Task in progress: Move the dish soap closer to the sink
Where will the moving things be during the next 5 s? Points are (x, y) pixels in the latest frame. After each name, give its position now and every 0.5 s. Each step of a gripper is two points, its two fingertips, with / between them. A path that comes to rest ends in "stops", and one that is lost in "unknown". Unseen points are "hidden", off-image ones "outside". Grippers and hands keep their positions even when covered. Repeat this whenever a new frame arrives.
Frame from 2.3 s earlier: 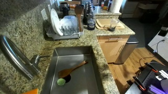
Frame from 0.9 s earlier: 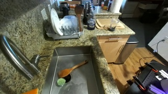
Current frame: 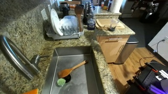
gripper: (145, 18)/(132, 16) (136, 6)/(124, 3) (114, 3)/(107, 0) (108, 6)/(105, 3) (105, 11)/(103, 9) (99, 20)/(99, 17) (97, 18)/(97, 15) (95, 16)/(96, 12) (95, 16)/(96, 13) (94, 18)/(95, 16) (93, 18)/(94, 16)

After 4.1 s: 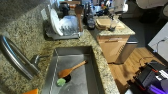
dish soap bottle: (91, 20) (91, 20) (91, 20) (91, 20) (92, 20) (96, 13) (97, 14) (99, 18) (101, 22) (104, 26) (105, 32)
gripper: (95, 16)/(96, 13) (94, 18)/(95, 16) (93, 18)/(94, 17) (93, 18)/(94, 17) (94, 17)/(94, 17) (98, 9)/(98, 8) (99, 10)/(99, 9) (99, 20)/(98, 20) (101, 21)/(100, 20) (108, 21)/(105, 20) (108, 26)/(105, 25)

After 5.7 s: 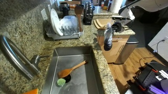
dish soap bottle: (108, 38) (111, 31) (110, 33) (103, 34) (99, 34) (97, 34) (96, 34) (95, 34) stops
gripper: (111, 33)/(108, 32) (115, 26)/(111, 25) (114, 28)/(109, 27) (108, 28)/(104, 27) (101, 31)/(98, 29) (99, 29)/(97, 28) (99, 28)/(96, 27) (98, 28)/(96, 27) (97, 29)/(95, 28) stops

